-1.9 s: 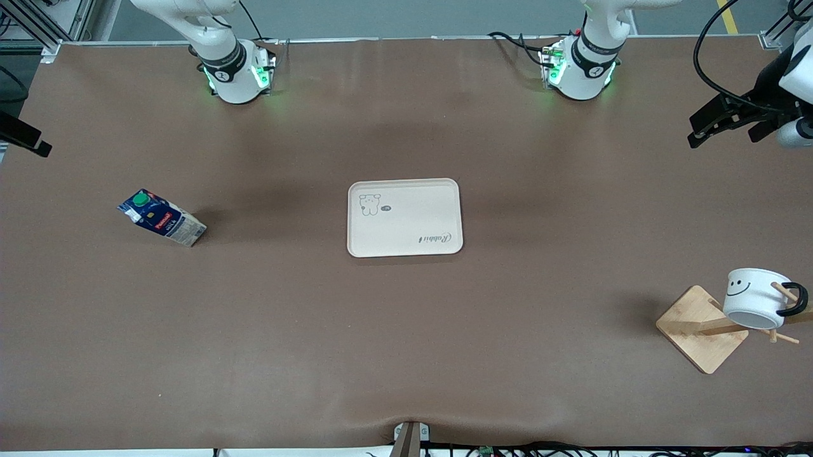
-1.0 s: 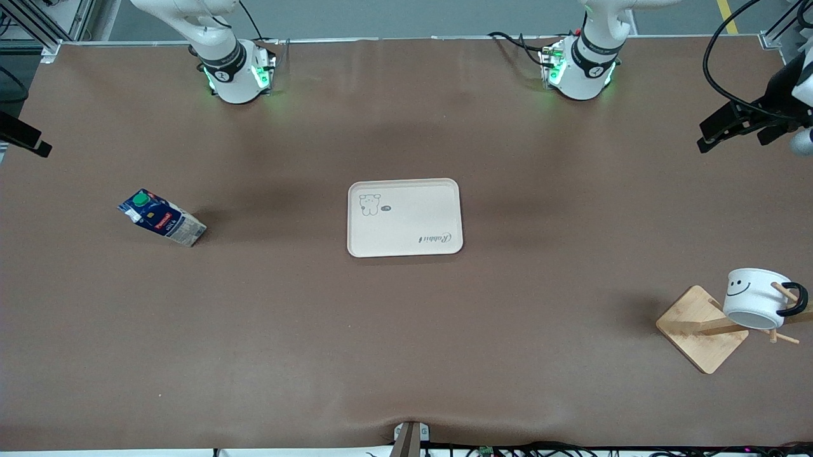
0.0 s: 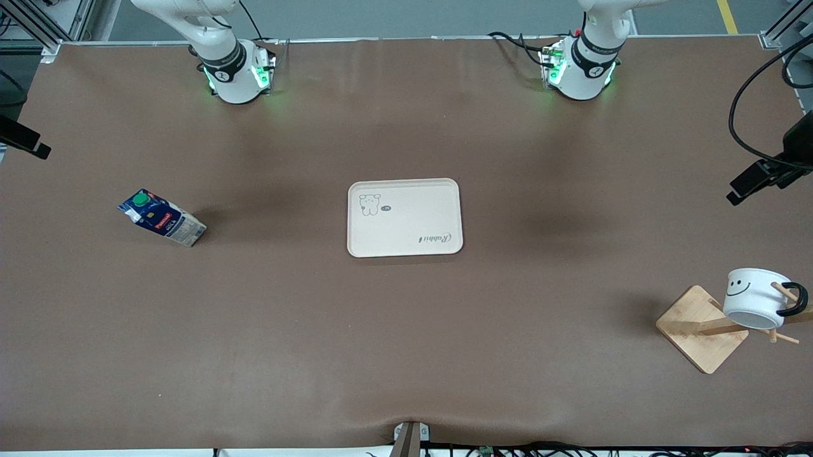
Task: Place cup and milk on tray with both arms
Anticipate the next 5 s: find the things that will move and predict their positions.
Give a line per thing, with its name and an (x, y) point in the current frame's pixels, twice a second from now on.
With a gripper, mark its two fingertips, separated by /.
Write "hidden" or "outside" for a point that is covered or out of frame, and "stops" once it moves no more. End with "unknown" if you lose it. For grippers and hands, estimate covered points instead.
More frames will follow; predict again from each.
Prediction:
white smiley mug: (761, 298) (761, 298) (761, 298) (761, 299) (763, 301) (762, 302) (753, 299) (734, 289) (666, 265) (573, 241) (502, 236)
robot's left gripper: (732, 203)/(775, 187) (718, 235)/(750, 218) (718, 262)/(748, 245) (731, 280)/(765, 267) (736, 292)/(765, 281) (731, 298)/(746, 292) (725, 302)/(727, 301) (706, 293)/(709, 293) (640, 264)/(642, 264) (551, 230)/(554, 230) (469, 215)/(471, 214)
robot's right gripper: outside/(46, 154) outside/(44, 156) outside/(46, 159) outside/(39, 169) outside/(40, 169) outside/(46, 174) outside/(47, 175) outside/(48, 176) (30, 189)/(77, 200) (33, 192)/(79, 203) (45, 199)/(87, 211)

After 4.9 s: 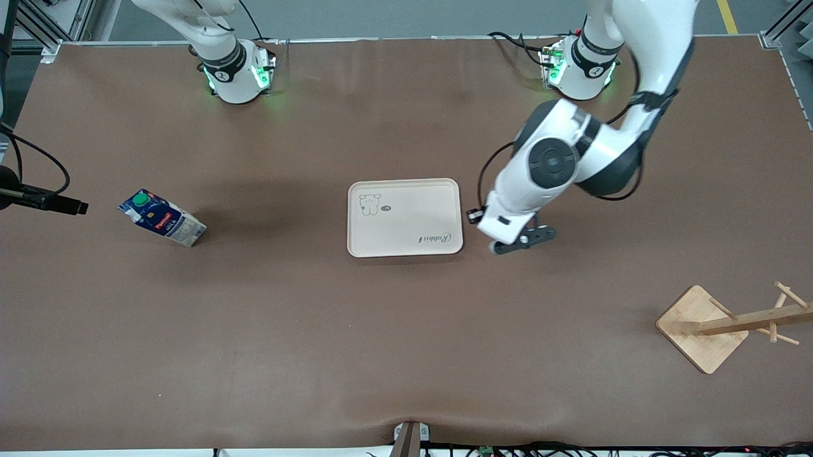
white smiley mug: (502, 236) hidden hidden hidden hidden hidden hidden (438, 203) stops
blue milk carton: (163, 217) (163, 217) (163, 217) (164, 218) (166, 219) (163, 212) (203, 207) (280, 207) (347, 212) (370, 210) (369, 206)
robot's left gripper: (483, 219)/(485, 218) (440, 200)/(443, 200) (418, 196)/(420, 196) (419, 200)/(421, 200) (421, 203)/(425, 202) (412, 216)/(437, 208) (456, 228)/(494, 212) (549, 241)/(589, 222) (645, 221)/(693, 207) (681, 200)/(734, 188) (678, 188)/(732, 178)
robot's right gripper: (40, 197)/(84, 208) (66, 208)/(105, 220) (99, 207)/(132, 218) (120, 196)/(148, 209) (135, 199)/(153, 210) (127, 193)/(145, 201) (164, 194)/(187, 196) (250, 190)/(275, 193) (344, 201)/(368, 205) (359, 198)/(383, 201) (359, 193)/(383, 195)

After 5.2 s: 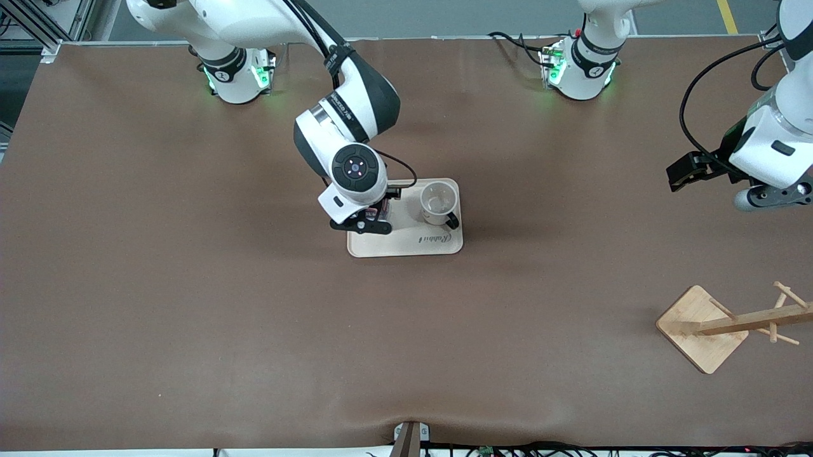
robot's left gripper: (674, 187)/(728, 179) (674, 184)/(729, 178) (673, 185)/(728, 179) (682, 186)/(738, 179) (669, 185)/(722, 179) (651, 184)/(701, 178) (605, 187)/(652, 179) (515, 193)/(554, 181) (454, 201)/(489, 190) (433, 208)/(464, 195) (435, 197)/(460, 183)
robot's right gripper: (355, 192)/(386, 195) (349, 193)/(386, 197) (328, 183)/(368, 189) (283, 178)/(327, 187) (192, 182)/(235, 197) (61, 167)/(104, 180) (28, 139)/(73, 154) (8, 136)/(53, 150) outside/(35, 147) outside/(42, 147) outside/(47, 147)

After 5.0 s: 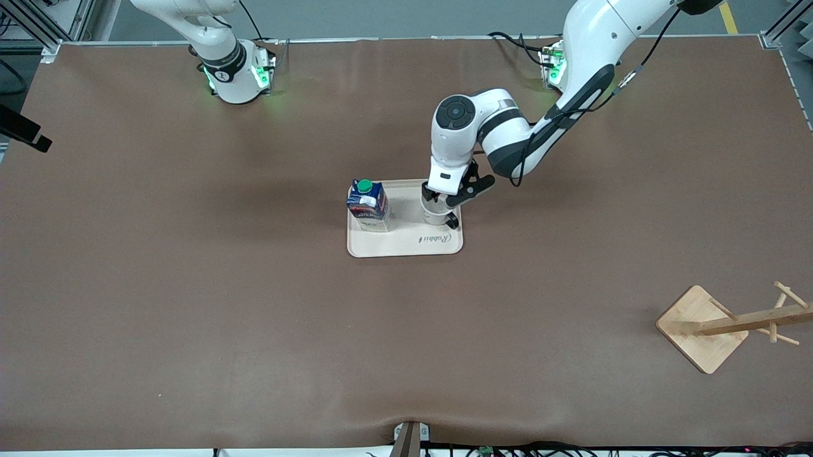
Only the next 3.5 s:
robot's left gripper: (435, 198)/(461, 184) (434, 194)/(457, 180) (443, 207)/(473, 190) (486, 228)/(522, 210) (565, 237)/(609, 224) (619, 230)/(669, 220) (658, 208)/(714, 204) (709, 163)/(766, 163)

